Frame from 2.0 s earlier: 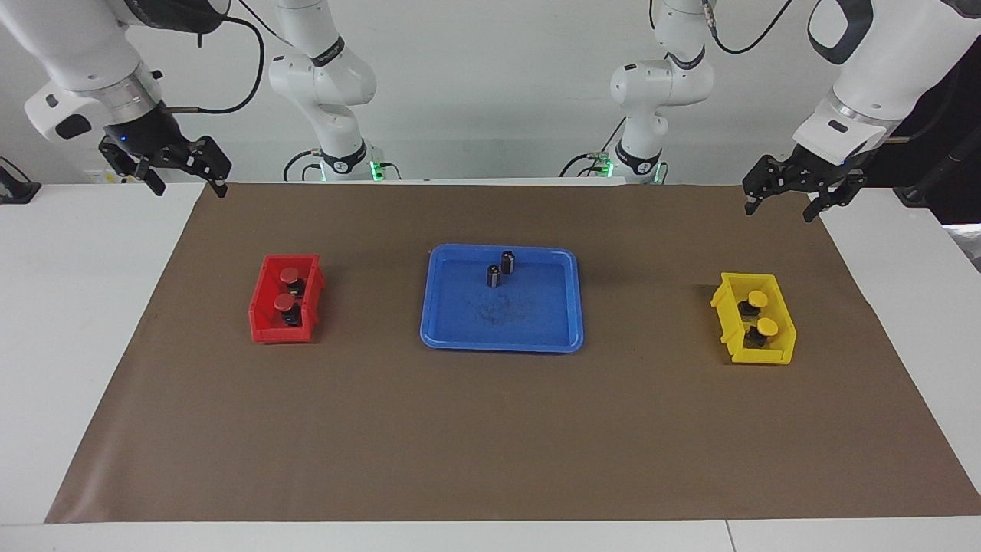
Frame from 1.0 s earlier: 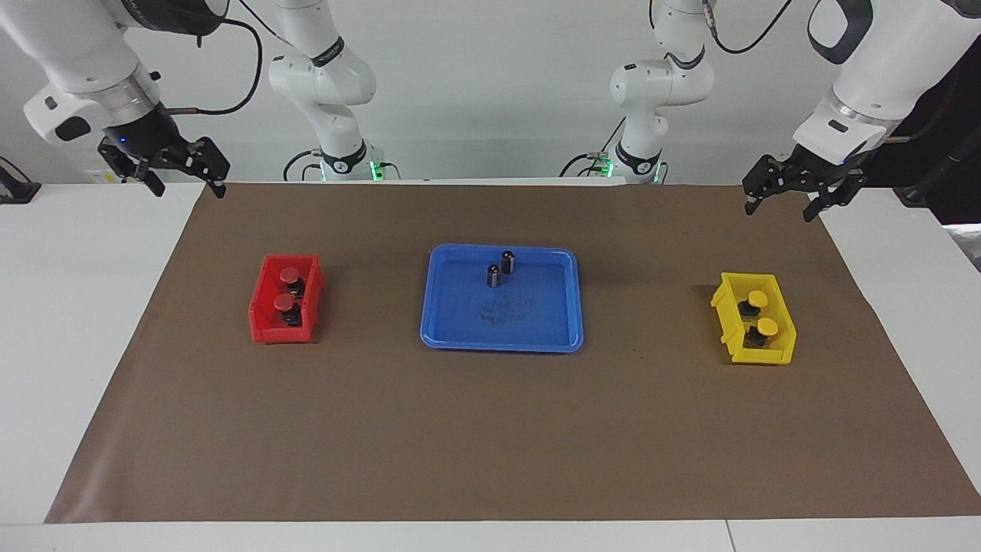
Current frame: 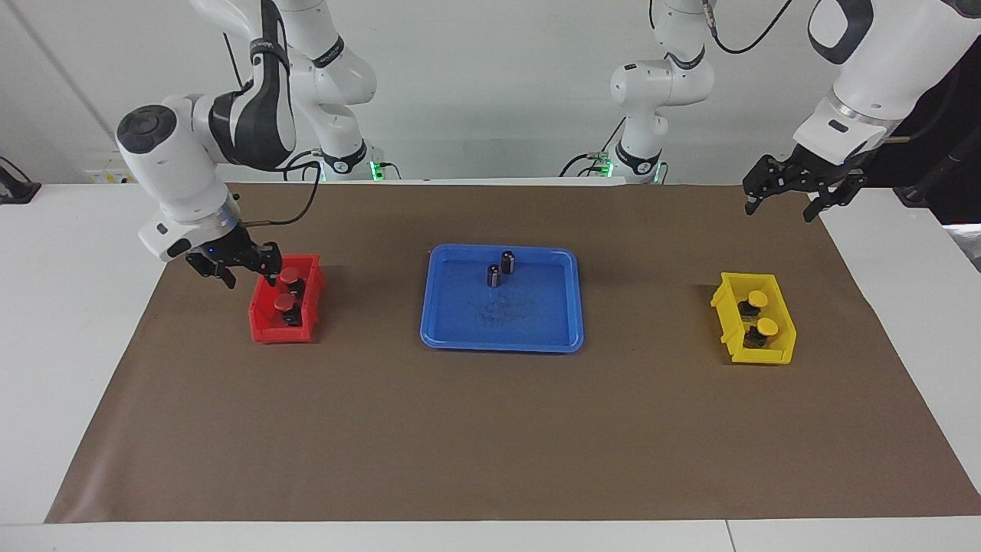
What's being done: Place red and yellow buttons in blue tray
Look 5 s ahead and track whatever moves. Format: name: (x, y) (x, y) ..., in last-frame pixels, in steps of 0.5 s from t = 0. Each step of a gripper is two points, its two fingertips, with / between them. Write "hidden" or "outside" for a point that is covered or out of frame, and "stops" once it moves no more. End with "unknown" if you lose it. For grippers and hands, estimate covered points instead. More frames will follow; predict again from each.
red push button: (287, 310) (287, 310) (287, 310) (287, 310) (287, 310) (286, 305) (313, 291) (425, 290) (478, 301) (488, 303) (490, 302)
robot's left gripper: (753, 211)/(807, 217) (753, 211)/(807, 217) (757, 211)/(811, 217) (773, 213)/(825, 216) (766, 220)/(817, 223) (757, 207)/(808, 210) (753, 206)/(802, 207) (742, 205)/(791, 206) (727, 202)/(777, 204) (746, 252)/(795, 252) (772, 320)/(809, 319)
robot's right gripper: (233, 285)/(271, 284) (253, 295)/(285, 294) (260, 302)/(291, 301) (266, 305)/(295, 303) (267, 307)/(295, 306) (273, 309)/(292, 307) (274, 284)/(296, 282) (410, 290)/(430, 290) (471, 306)/(489, 306) (478, 304)/(495, 304) (470, 305)/(499, 305)

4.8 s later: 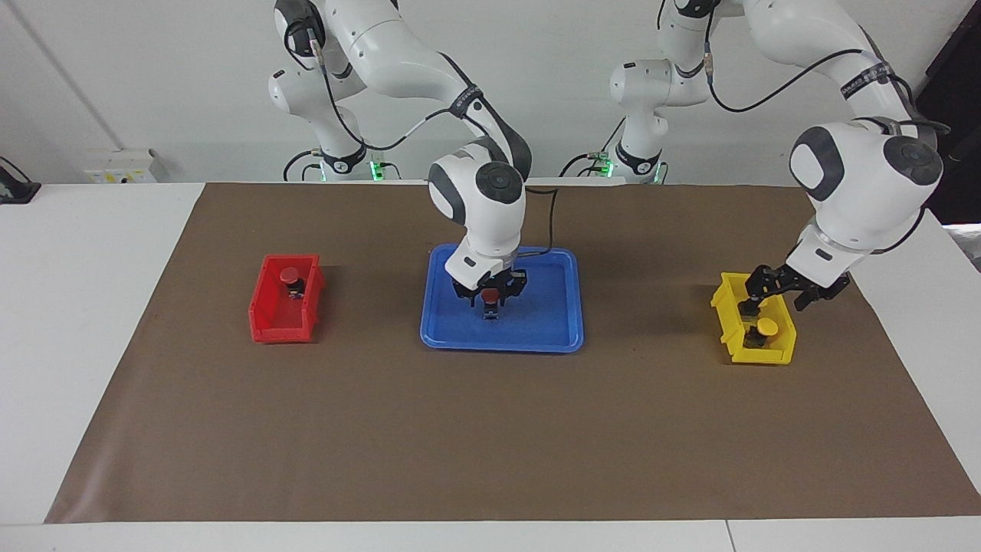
red push button: (293, 282) (293, 282) (293, 282) (293, 282) (293, 282) (293, 282) (290, 283) (278, 277) (317, 281) (385, 290) (437, 300)
yellow push button: (762, 333) (762, 333) (762, 333) (762, 333) (769, 329) (687, 320) (578, 303) (535, 305) stops
robot's left gripper: (751, 300)/(798, 302) (778, 323)/(811, 323) (763, 327)/(794, 326) (756, 329)/(786, 328) (760, 328)/(779, 328) (716, 314)/(737, 313) (550, 293)/(569, 292) (527, 303)/(544, 302) (524, 304)/(551, 303) (594, 272)/(641, 270) (750, 250)/(803, 252)
robot's right gripper: (472, 304)/(499, 304) (402, 302)/(434, 302) (259, 268)/(291, 267) (263, 276)/(292, 274) (269, 279)/(298, 276) (272, 280)/(299, 277) (274, 280)/(292, 278) (265, 273)/(284, 271) (277, 274)/(298, 272) (385, 285)/(406, 285) (438, 298)/(457, 297)

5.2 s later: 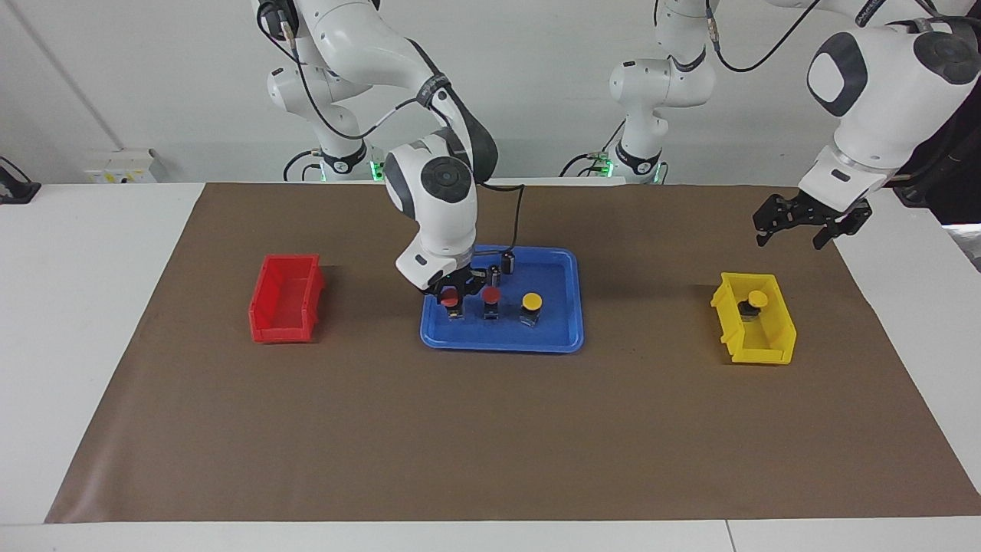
yellow push button: (753, 305) (753, 305) (753, 305) (753, 305) (753, 305) (753, 305) (753, 305) (753, 305) (751, 302) (745, 288) (642, 297)
robot's left gripper: (767, 241)/(820, 244) (773, 240)/(825, 243) (771, 240)/(823, 243) (761, 258)/(811, 260) (752, 303)/(787, 303) (750, 307)/(780, 307) (751, 302)/(780, 301) (746, 302)/(774, 301) (749, 303)/(767, 302) (771, 276)/(792, 275) (609, 290)/(628, 288)
robot's right gripper: (439, 302)/(458, 303) (435, 304)/(453, 305) (405, 303)/(446, 308) (264, 239)/(319, 248) (174, 184)/(231, 190) (161, 191)/(217, 197) (164, 191)/(219, 197) (174, 192)/(229, 197) stops

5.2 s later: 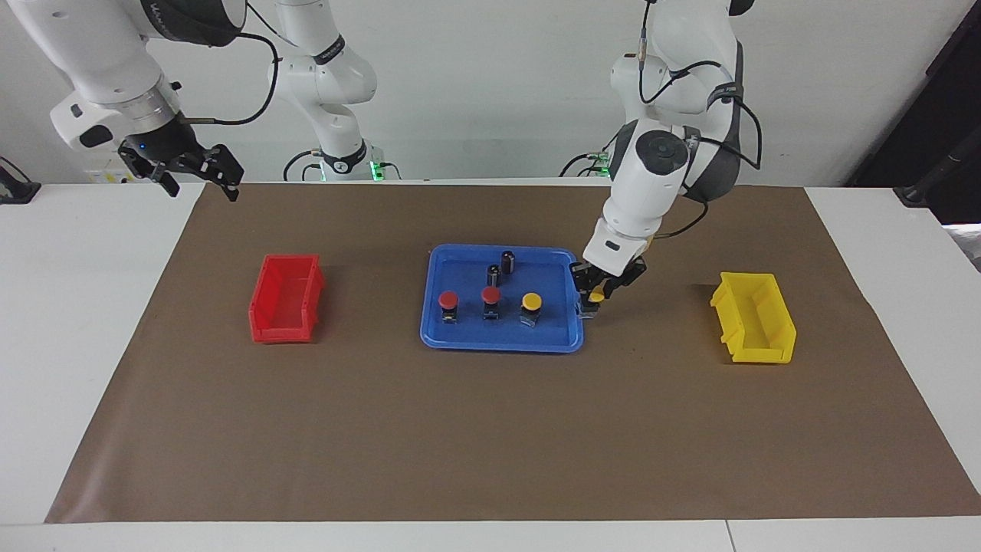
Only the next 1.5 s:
yellow push button: (592, 304) (568, 308) stops
robot's left gripper: (585, 299)/(603, 296) (562, 304)/(580, 301) (558, 306)/(575, 304) (563, 283)/(605, 277)

